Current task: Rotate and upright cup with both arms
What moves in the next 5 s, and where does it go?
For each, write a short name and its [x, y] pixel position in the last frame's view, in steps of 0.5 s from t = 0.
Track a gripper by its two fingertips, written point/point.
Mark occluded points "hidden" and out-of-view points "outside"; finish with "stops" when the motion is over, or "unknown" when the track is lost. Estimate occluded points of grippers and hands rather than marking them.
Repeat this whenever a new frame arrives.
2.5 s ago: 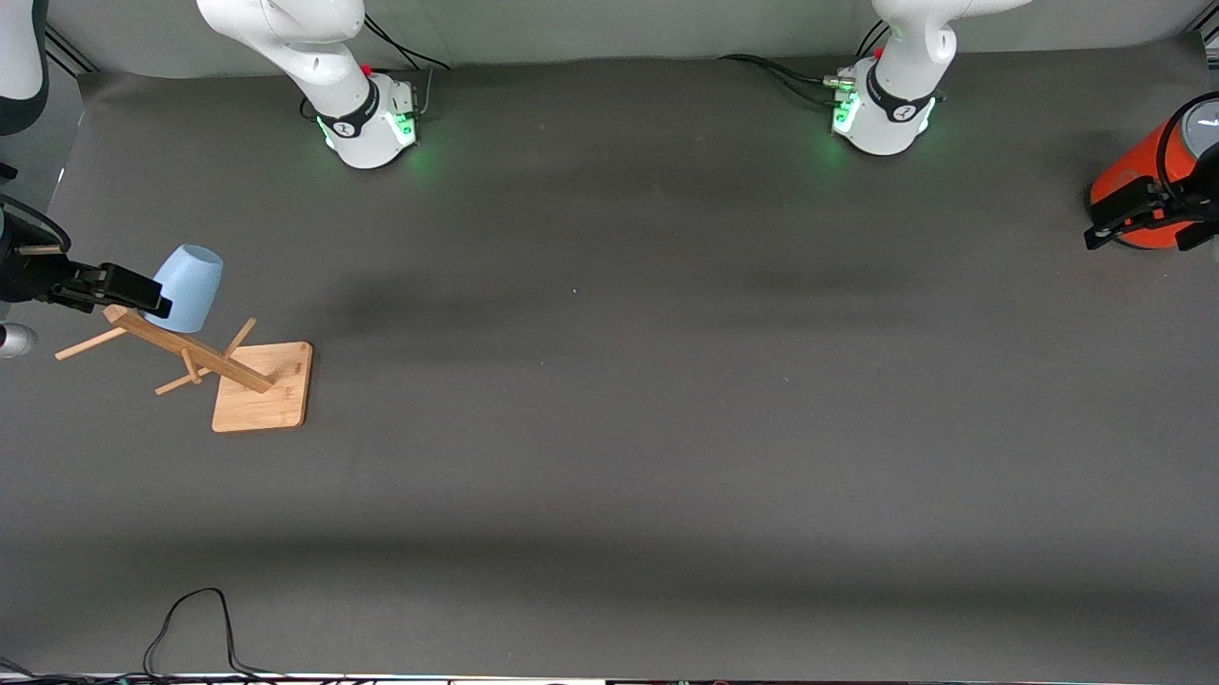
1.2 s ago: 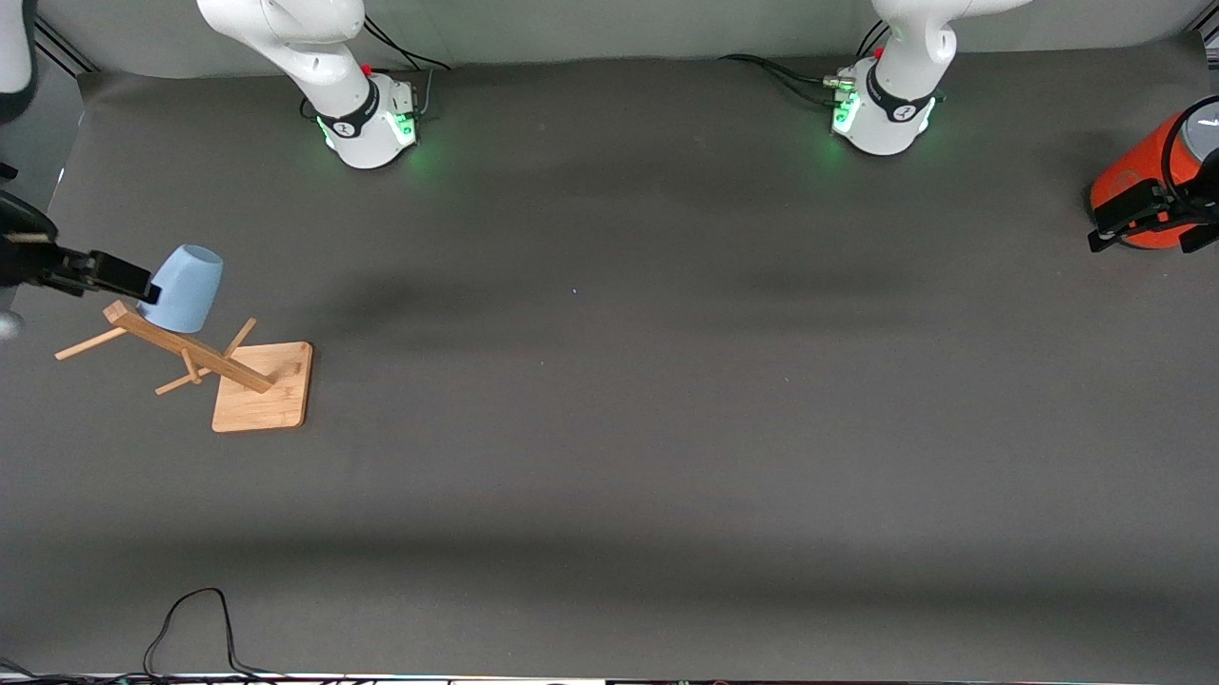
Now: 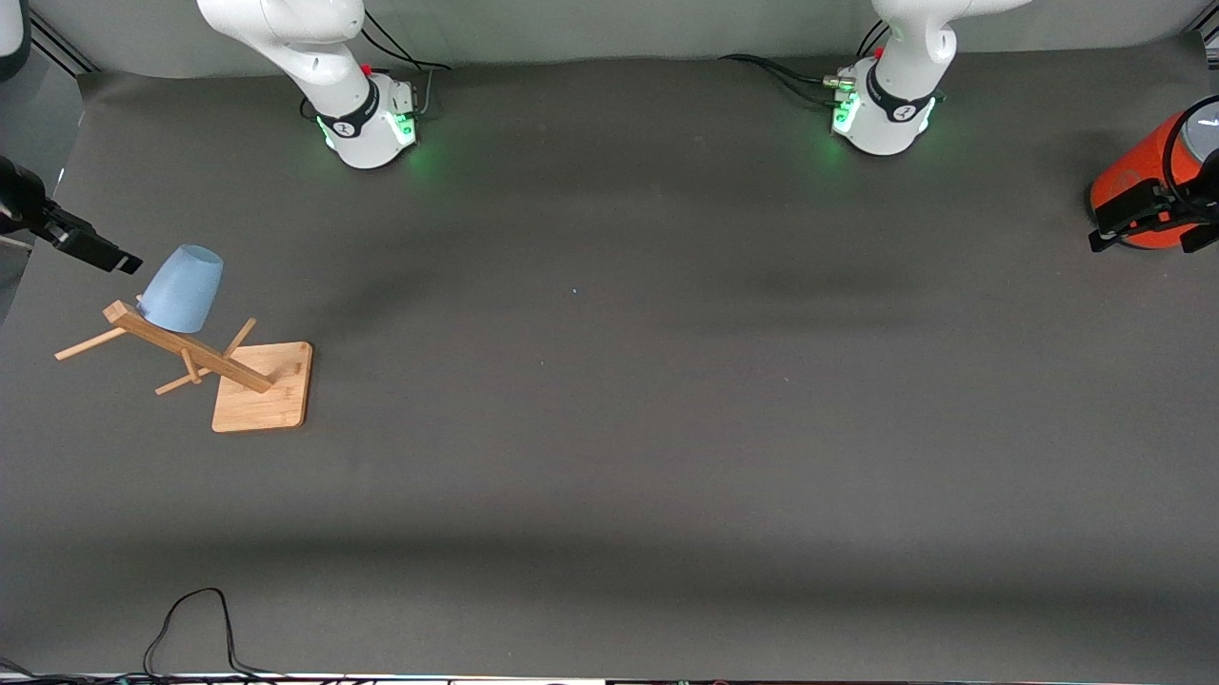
light blue cup: [185, 287] [185, 287] [185, 287] [184, 286] [181, 265] [218, 233] [327, 208] [449, 226] [525, 258] [602, 289] [634, 306]
robot's left gripper: [1096, 245]/[1182, 245] [1096, 244]/[1181, 245] [1096, 245]/[1181, 245] [1095, 244]/[1180, 244] [1095, 244]/[1179, 245] [1095, 245]/[1179, 246] [1095, 245]/[1180, 246] [1097, 245]/[1181, 245] [1103, 258]/[1183, 255] [1106, 265]/[1183, 260] [1049, 282]/[1122, 280]
robot's right gripper: [89, 233]/[135, 267] [130, 273]/[171, 306] [160, 280]/[199, 312] [170, 284]/[201, 311] [161, 268]/[191, 296] [197, 224]/[227, 256] [314, 198]/[339, 237] [477, 206]/[495, 249] [579, 236]/[587, 278] [618, 270]/[619, 310] [623, 289]/[623, 327]

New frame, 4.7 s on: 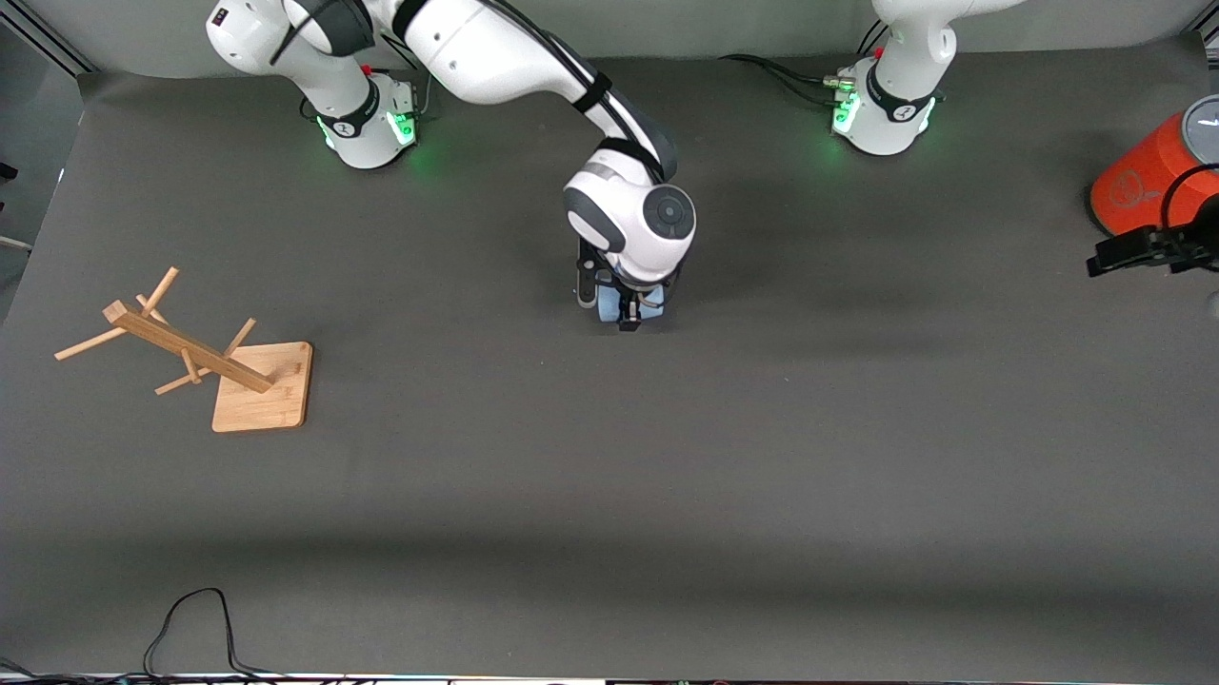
light blue cup: [630, 301] [634, 306] [634, 306] [634, 304] [634, 300] [634, 297] [634, 297] [634, 297] [633, 299] [648, 318] [662, 324]
robot's left gripper: [1094, 268]/[1171, 265] [1024, 284]/[1096, 285] [953, 282]/[1023, 283] [903, 279]/[970, 281] [797, 297]/[862, 291] [660, 295]/[718, 283] [593, 284]/[641, 271] [596, 281]/[631, 271] [618, 282]/[629, 279] [642, 302]/[644, 301] [737, 328]/[740, 328]
robot's right gripper: [619, 283]/[619, 322] [624, 290]/[623, 328] [627, 287]/[626, 333] [606, 256]/[609, 306] [497, 225]/[515, 285] [311, 225]/[351, 283] [154, 240]/[210, 280] [95, 282]/[159, 300] [87, 302]/[159, 303] stops

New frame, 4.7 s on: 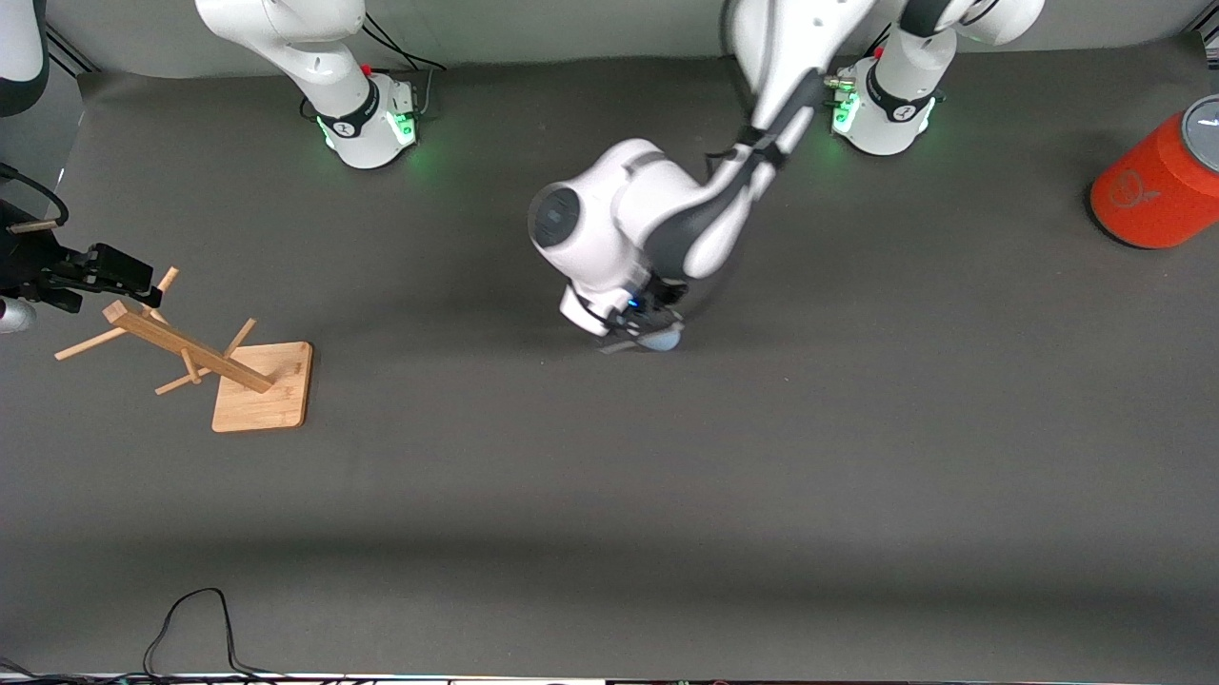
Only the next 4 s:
light blue cup: [657, 327] [665, 321] [673, 316] [672, 307] [636, 292] stops
robot's left gripper: [665, 311]/[668, 310] [800, 333]/[804, 332] [829, 321]/[832, 320] [688, 294]/[691, 293] [648, 279]/[651, 278] [647, 286]/[676, 271] [757, 313]/[815, 291] [959, 290]/[1034, 291] [1037, 273]/[1118, 277]

